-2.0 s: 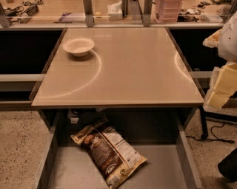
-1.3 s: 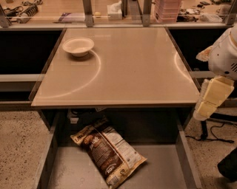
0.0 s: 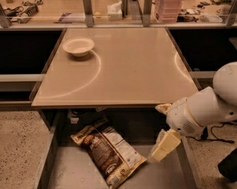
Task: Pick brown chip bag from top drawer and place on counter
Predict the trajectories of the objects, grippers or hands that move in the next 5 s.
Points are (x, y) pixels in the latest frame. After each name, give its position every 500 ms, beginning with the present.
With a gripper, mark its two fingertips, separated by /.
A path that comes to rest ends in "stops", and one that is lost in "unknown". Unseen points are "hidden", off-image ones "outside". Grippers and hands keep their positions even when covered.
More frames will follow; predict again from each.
brown chip bag: (109, 151) (109, 151) (109, 151) (109, 151) (109, 151) (109, 151) (108, 151) (107, 147) (107, 146) (110, 145) (120, 143)
gripper: (156, 107)/(150, 161) (153, 114)/(147, 166) (151, 120)/(143, 171) (148, 124)/(139, 172) (141, 126)/(133, 167) (133, 128)/(126, 162) (127, 134)/(123, 157) (125, 139)/(122, 151) (123, 142)/(122, 149) (126, 143)/(124, 149) (132, 144)/(132, 147)

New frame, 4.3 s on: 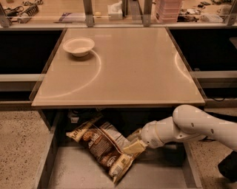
brown chip bag: (107, 146) (117, 144) (123, 144) (126, 144) (129, 148) (133, 151) (128, 134) (121, 117) (121, 105) (124, 89) (130, 76)
gripper: (123, 142)/(122, 149) (130, 144)/(129, 148) (134, 143)/(134, 146) (135, 142)/(134, 146) (137, 140)/(136, 145) (140, 137)/(140, 143) (132, 116)/(131, 121) (122, 95)/(122, 101) (121, 82)/(120, 89) (123, 65)/(122, 72) (132, 54)/(131, 60)

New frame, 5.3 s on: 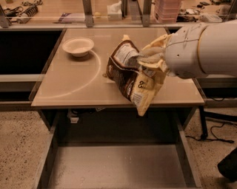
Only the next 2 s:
brown chip bag: (134, 74) (139, 70) (140, 69) (140, 71) (140, 74)
gripper: (138, 54)/(137, 59) (144, 54)/(143, 58) (146, 54)/(145, 58) (147, 51)/(144, 62) (151, 44)/(141, 72)

